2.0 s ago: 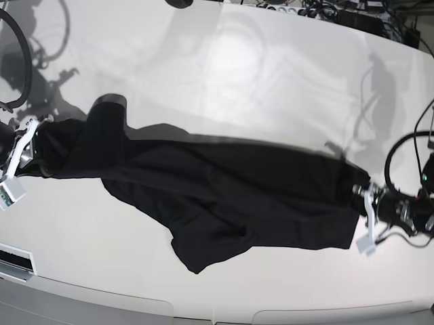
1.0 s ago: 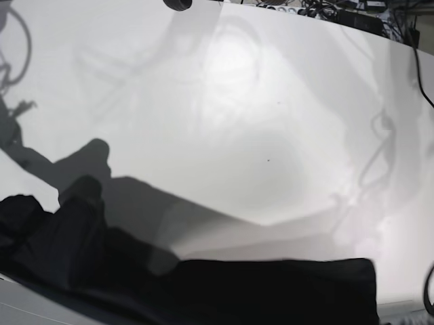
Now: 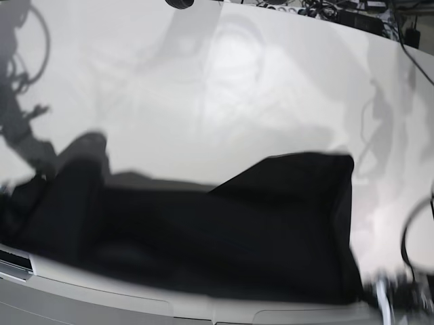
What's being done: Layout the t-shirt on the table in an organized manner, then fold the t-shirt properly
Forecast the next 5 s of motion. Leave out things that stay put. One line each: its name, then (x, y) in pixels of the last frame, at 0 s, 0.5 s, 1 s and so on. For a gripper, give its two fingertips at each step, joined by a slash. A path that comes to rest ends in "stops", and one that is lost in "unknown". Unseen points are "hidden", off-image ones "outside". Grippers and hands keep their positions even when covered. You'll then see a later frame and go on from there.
black t-shirt: (198, 232) (164, 298) (182, 213) (185, 193) (177, 207) (154, 260) (181, 187) (184, 171) (184, 169) stops
robot's left gripper: (356, 283)/(355, 282) outside (350, 265)/(349, 265) (341, 201)/(340, 200) outside outside (340, 203)/(339, 203) (341, 160)/(337, 156) (354, 182)/(342, 175) (349, 180)/(337, 173) (345, 181)/(333, 174)
robot's right gripper: (11, 230)/(9, 230) outside (39, 203)/(38, 204) (55, 142)/(54, 143) (6, 236)/(4, 237) outside (61, 155)/(60, 157) (67, 106)/(51, 121) (93, 99)/(77, 119) (149, 35)/(130, 52) (136, 62)/(111, 71)

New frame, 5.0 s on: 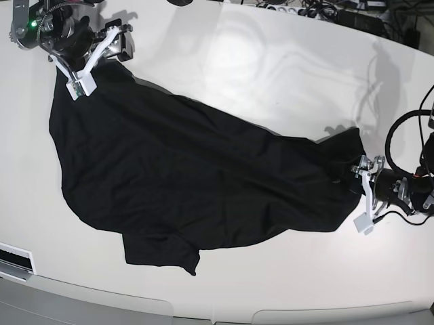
black t-shirt: (182, 169) (182, 170) (189, 173) (188, 171) (188, 170) (187, 167) (177, 154) (177, 143) (184, 133) (189, 125) (191, 123)
robot's left gripper: (345, 181)/(333, 174) (343, 181)/(331, 174) (344, 178)/(332, 171) (349, 172)/(337, 164) (336, 153)/(324, 144) (348, 201)/(347, 201) (349, 193)/(349, 192) (350, 153)/(350, 152) (362, 92)/(362, 91) (360, 75)/(358, 55) (394, 197)/(380, 183)
robot's right gripper: (136, 62)/(111, 71) (128, 79)/(125, 80) (104, 109)/(102, 110) (107, 106)/(105, 107) (107, 106)/(105, 108) (105, 106)/(103, 108) (95, 58)/(94, 60) (84, 48)/(83, 51) (84, 43)/(83, 46) (90, 34)/(86, 44) (91, 32)/(84, 49)

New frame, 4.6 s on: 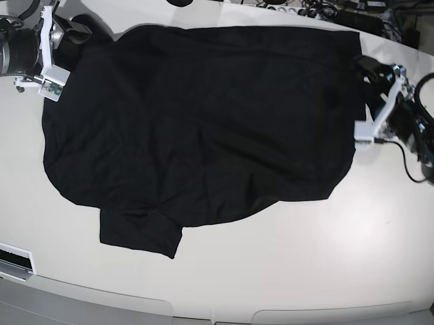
black t-shirt: (191, 123) (191, 123) (192, 122) (194, 122) (204, 138) (209, 148) stops
robot's left gripper: (365, 91)/(362, 68) (397, 197)/(382, 190) (373, 161)/(359, 164) (349, 168)/(348, 169) (365, 247)/(364, 246) (388, 254)/(370, 253) (382, 209)/(367, 211) (388, 151)/(376, 154) (378, 144)/(378, 144) (386, 151)/(385, 151) (369, 149)/(369, 149)
robot's right gripper: (92, 32)/(84, 48) (91, 32)/(84, 48) (92, 32)/(85, 49) (94, 34)/(86, 50) (94, 42)/(87, 59) (114, 73)/(105, 90) (124, 81)/(113, 96) (124, 81)/(113, 96) (128, 83)/(117, 98) (133, 97)/(121, 110) (136, 97)/(124, 110)

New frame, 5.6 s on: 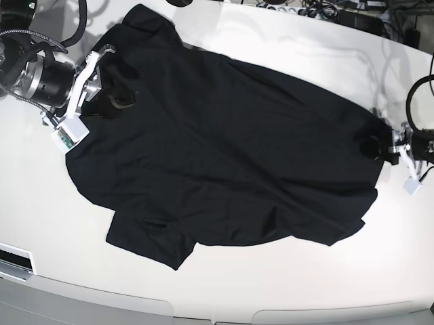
robot's left gripper: (378, 150)/(368, 151) (364, 138)/(364, 138) (376, 154)/(376, 154) (357, 139)/(356, 139) (376, 157)/(376, 157) (378, 160)/(378, 160) (376, 164)/(376, 164) (382, 173)/(382, 173) stops
robot's right gripper: (136, 100)/(123, 113) (136, 100)/(123, 113) (136, 100)/(123, 113) (136, 100)/(123, 113) (136, 100)/(123, 113) (116, 97)/(102, 109) (134, 36)/(117, 44) (134, 31)/(119, 34) (158, 40)/(145, 43) (164, 40)/(164, 41) (125, 65)/(125, 66)

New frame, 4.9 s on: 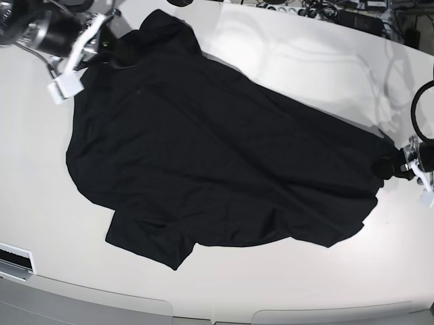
black t-shirt: (204, 151) (204, 151) (204, 151) (204, 151) (205, 151) (206, 152) (207, 154) (206, 159) (206, 163) stops
robot's left gripper: (381, 174)/(381, 174) (381, 174)/(381, 174) (381, 174)/(381, 174) (381, 174)/(380, 174) (385, 171)/(385, 171) (395, 161)/(395, 161) (402, 159)/(402, 159) (384, 171)/(384, 172) (384, 201)/(384, 201) (377, 209)/(377, 209) (387, 223)/(377, 227)
robot's right gripper: (134, 63)/(133, 64) (123, 42)/(104, 46) (160, 29)/(146, 31) (140, 67)/(139, 68) (126, 75)/(125, 76) (125, 71)/(123, 72) (123, 75)/(121, 77) (114, 95)/(112, 97) (116, 104)/(114, 105) (105, 124)/(103, 125) (112, 133)/(90, 146)

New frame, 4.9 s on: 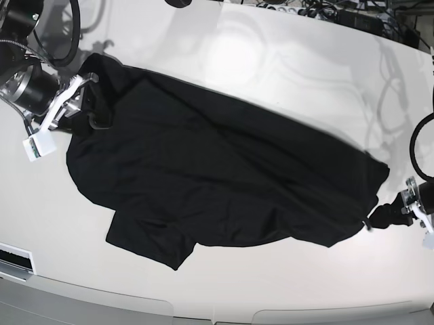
black t-shirt: (203, 162) (203, 163) (203, 163) (203, 163) (203, 163) (203, 163) (203, 163) (203, 162) (215, 153) (216, 125) (223, 106)
robot's left gripper: (382, 220)/(377, 223) (377, 209)/(376, 209) (363, 188)/(363, 188) (358, 165)/(358, 165) (341, 165)/(341, 164) (385, 163)/(385, 163) (353, 182)/(353, 182) (347, 154)/(346, 154) (366, 134)/(365, 133) (363, 94)/(362, 94) (370, 68)/(370, 68)
robot's right gripper: (113, 125)/(95, 135) (129, 100)/(110, 115) (122, 89)/(121, 90) (117, 96)/(116, 97) (125, 94)/(124, 95) (120, 94)/(119, 94) (119, 98)/(118, 99) (119, 90)/(118, 91) (110, 73)/(109, 73) (110, 31)/(109, 32) (97, 22)/(96, 22)

